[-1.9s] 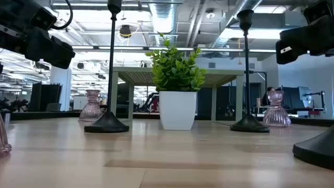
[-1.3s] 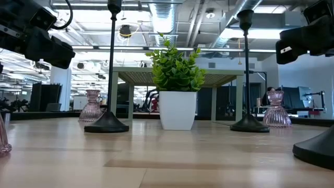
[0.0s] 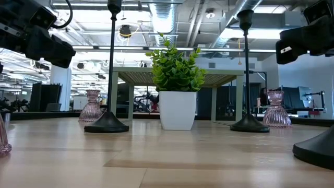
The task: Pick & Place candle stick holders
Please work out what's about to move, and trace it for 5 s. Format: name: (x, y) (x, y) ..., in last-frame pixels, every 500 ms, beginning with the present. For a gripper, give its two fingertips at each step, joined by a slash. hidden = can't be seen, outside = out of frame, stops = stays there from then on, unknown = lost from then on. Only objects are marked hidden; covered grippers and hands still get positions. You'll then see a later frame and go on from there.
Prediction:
robot's left gripper: (74, 55)/(74, 55) (76, 51)/(75, 50) (80, 48)/(80, 48) (87, 48)/(87, 48) (104, 51)/(96, 46) (124, 57)/(117, 50) (121, 46)/(114, 40) (121, 50)/(117, 46) (108, 50)/(104, 47) (117, 74)/(117, 74) (120, 77)/(120, 77)
robot's right gripper: (281, 37)/(281, 37) (281, 36)/(281, 36) (281, 36)/(281, 36) (278, 37)/(278, 37) (274, 39)/(274, 39) stops

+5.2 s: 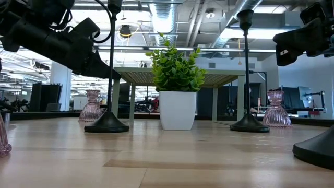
black candlestick holder: (110, 68) (110, 68) (110, 68) (110, 68) (110, 68) (109, 66) (119, 45) (145, 24) (163, 29) (170, 37) (174, 43)
robot's left gripper: (120, 77)/(120, 77) (102, 54)/(101, 54) (105, 44)/(103, 43) (109, 55)/(101, 46) (122, 51)/(115, 41) (123, 44)/(123, 43) (133, 23)/(132, 22) outside (175, 26)/(175, 25) (180, 39)/(180, 39) (179, 46)/(179, 45)

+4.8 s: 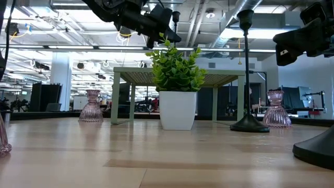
robot's left gripper: (180, 42)/(180, 42) (178, 46)/(179, 45) (178, 46)/(180, 43) (172, 38)/(176, 34) (152, 25)/(155, 19) (135, 16)/(134, 14) (128, 12)/(128, 12) stops
robot's right gripper: (274, 40)/(274, 40) (274, 40)/(274, 40) (274, 40)/(274, 40) (274, 40)/(274, 40) (274, 40)/(274, 40) (273, 40)/(273, 40) (271, 52)/(261, 59) (260, 49)/(251, 57) (250, 48)/(242, 56) (237, 50)/(229, 57) (233, 54)/(232, 54)

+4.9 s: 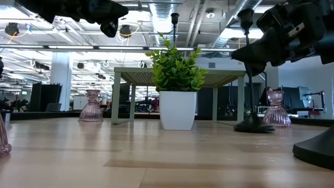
black candlestick holder: (251, 71) (244, 43) (233, 23) (212, 33) (204, 42) (203, 45) stops
robot's left gripper: (128, 12)/(127, 11) (127, 12)/(127, 12) (127, 12)/(127, 12) (128, 15)/(128, 14) (128, 14)/(128, 14) (129, 18)/(128, 18) (130, 20)/(129, 20) (130, 20)/(129, 20) (124, 10)/(124, 9) outside outside
robot's right gripper: (232, 55)/(232, 56) (230, 29)/(230, 29) outside (202, 23)/(202, 23) (196, 33)/(196, 33) (194, 40)/(194, 40) (202, 29)/(201, 33) (249, 25)/(246, 32) outside/(292, 5) outside/(285, 5) outside

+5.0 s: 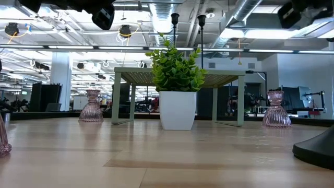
black candlestick holder: (317, 147) (317, 147) (317, 147) (317, 147) (317, 147) (318, 148) (320, 140) (304, 55) (255, 39) (216, 27) (216, 27)
robot's left gripper: outside outside outside (123, 5)/(122, 4) (126, 3)/(126, 2) outside outside outside outside outside outside
robot's right gripper: outside outside outside/(302, 0) outside/(316, 22) outside/(300, 49) outside/(298, 54) outside/(331, 73) (266, 21)/(265, 22) (208, 6)/(207, 6) (204, 6)/(203, 6) (203, 5)/(203, 6)

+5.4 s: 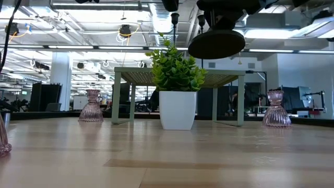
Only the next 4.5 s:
black candlestick holder: (216, 27) (195, 21) (177, 20) (164, 28) (151, 36) (146, 43) stops
robot's left gripper: outside outside outside (160, 4)/(160, 3) (151, 28)/(151, 28) (149, 35)/(150, 34) (149, 36)/(150, 36) (147, 37)/(151, 35) (133, 31)/(139, 27) (118, 48)/(119, 46)
robot's right gripper: (202, 6)/(202, 6) outside (290, 1)/(289, 2) (301, 36)/(301, 36) (299, 46)/(299, 46) (297, 47)/(297, 47) (297, 47)/(297, 47) (297, 44)/(297, 44) stops

